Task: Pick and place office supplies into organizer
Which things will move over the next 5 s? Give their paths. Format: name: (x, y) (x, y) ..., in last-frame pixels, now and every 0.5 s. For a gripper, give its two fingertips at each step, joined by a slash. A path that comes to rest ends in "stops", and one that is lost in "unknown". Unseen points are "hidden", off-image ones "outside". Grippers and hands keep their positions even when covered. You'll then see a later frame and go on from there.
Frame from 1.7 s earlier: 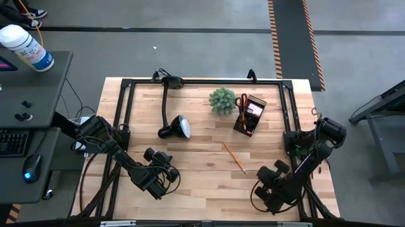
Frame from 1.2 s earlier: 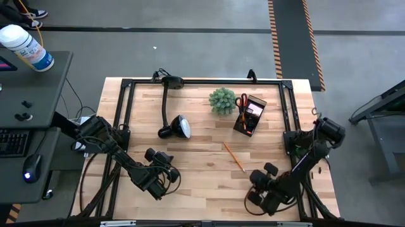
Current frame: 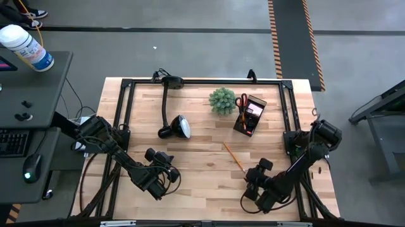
orange pencil: (234, 157) (234, 157) (234, 157) (233, 157) (231, 159) (228, 161) (226, 159) (226, 154) (227, 149) (227, 146) (228, 142)
robot's left gripper: (173, 157)/(174, 157) (173, 157)/(174, 157) (173, 157)/(174, 157) (174, 157)/(174, 157) (174, 157)/(174, 157) (174, 157)/(174, 157) (174, 157)/(174, 157) (175, 157)/(175, 157) (183, 152)/(183, 152) (198, 151)/(198, 151) (217, 147)/(217, 147)
robot's right gripper: (245, 178)/(249, 170) (245, 176)/(248, 169) (244, 178)/(247, 173) (241, 178)/(243, 173) (239, 173)/(241, 169) (240, 170)/(241, 170) (242, 171)/(242, 170) (240, 165)/(240, 165) (245, 156)/(245, 156) (243, 155)/(243, 154) (251, 146)/(251, 146)

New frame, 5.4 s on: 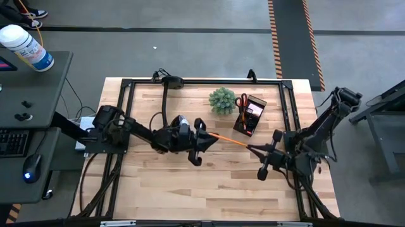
orange pencil: (228, 139) (225, 137) (221, 134) (221, 133) (223, 130) (234, 120) (244, 114) stops
robot's left gripper: (218, 136)/(218, 138) (220, 134)/(220, 139) (220, 129)/(220, 133) (220, 129)/(220, 130) (221, 128)/(221, 128) (233, 119)/(233, 119) (245, 109)/(246, 109) (249, 111)/(249, 111) (247, 111)/(248, 113) (247, 108)/(250, 114) (253, 106)/(256, 113)
robot's right gripper: (247, 146)/(248, 146) (241, 142)/(241, 142) (241, 142)/(241, 142) (241, 143)/(241, 142) (249, 140)/(253, 134) (254, 151)/(257, 144) (257, 158)/(259, 152) stops

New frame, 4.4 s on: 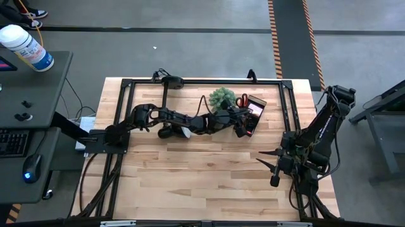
robot's left gripper: (246, 109)/(249, 114) (252, 106)/(256, 113) (250, 103)/(254, 111) (248, 108)/(250, 117) (231, 117)/(235, 125) (213, 117)/(217, 124) (213, 117)/(216, 124) (207, 118)/(211, 124) (207, 121)/(211, 128) stops
robot's right gripper: (257, 158)/(258, 152) (257, 159)/(258, 153) (257, 159)/(258, 154) (257, 159)/(258, 153) (261, 144)/(261, 144) (261, 147)/(261, 147) (263, 142)/(263, 142) (262, 140)/(262, 140) (258, 138)/(258, 138) (258, 139)/(258, 139) (255, 138)/(255, 138)

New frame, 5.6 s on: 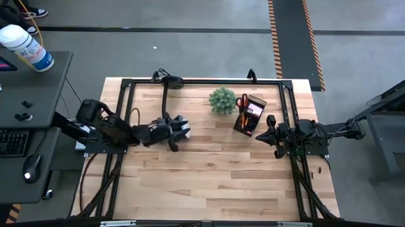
robot's left gripper: (188, 122)/(190, 129) (174, 130)/(174, 133) (173, 129)/(173, 129) (166, 127)/(166, 127) (161, 128)/(161, 128) (159, 127)/(159, 127) (160, 131)/(160, 131) stops

